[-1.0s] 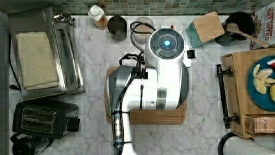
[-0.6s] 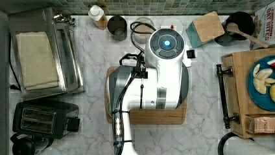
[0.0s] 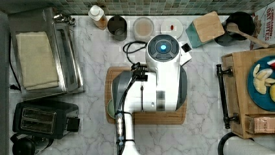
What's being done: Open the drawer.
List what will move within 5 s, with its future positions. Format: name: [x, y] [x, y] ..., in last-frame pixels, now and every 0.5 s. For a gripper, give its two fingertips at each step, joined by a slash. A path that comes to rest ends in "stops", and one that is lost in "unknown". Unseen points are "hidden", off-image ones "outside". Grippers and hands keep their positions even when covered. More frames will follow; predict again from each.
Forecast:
wooden drawer with black handle: [258, 93] [258, 93] [258, 93] [258, 93] [258, 93] [258, 93] [258, 93] [258, 93] [258, 93] [254, 94] [251, 94]
gripper: [173, 79]/[152, 75] [185, 84]/[164, 89] [215, 88]/[194, 92] [225, 90]/[205, 94] [225, 84]/[205, 90] [233, 85]/[213, 89] [235, 89]/[216, 92] [230, 94]/[211, 97] [225, 94]/[208, 96] [222, 99]/[205, 102] [220, 98]/[202, 100]

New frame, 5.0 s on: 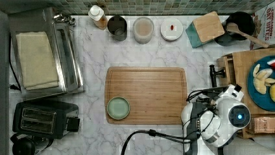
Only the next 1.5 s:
wooden drawer with black handle: [251, 94] [239, 95] [221, 97] [214, 98]
gripper: [220, 98]/[202, 100] [208, 97]/[191, 99] [188, 98]/[171, 98] [181, 99]/[164, 97]

